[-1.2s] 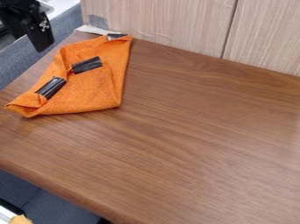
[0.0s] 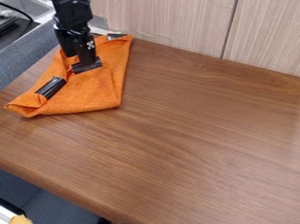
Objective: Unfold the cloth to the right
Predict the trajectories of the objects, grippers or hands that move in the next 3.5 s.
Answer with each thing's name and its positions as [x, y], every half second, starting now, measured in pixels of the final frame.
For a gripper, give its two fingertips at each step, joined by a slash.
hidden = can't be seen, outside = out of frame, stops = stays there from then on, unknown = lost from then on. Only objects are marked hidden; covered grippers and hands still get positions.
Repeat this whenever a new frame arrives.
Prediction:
orange cloth with black tape: [82, 80] [82, 82] [82, 83] [84, 88] [86, 94] [86, 105] [80, 121] [80, 124]
black robot gripper: [90, 66]/[71, 56] [93, 71]/[81, 64] [93, 75]/[87, 71] [92, 80]/[86, 76] [90, 88]/[86, 84] [87, 107]/[84, 102] [84, 151]/[82, 144] [87, 171]/[85, 164]

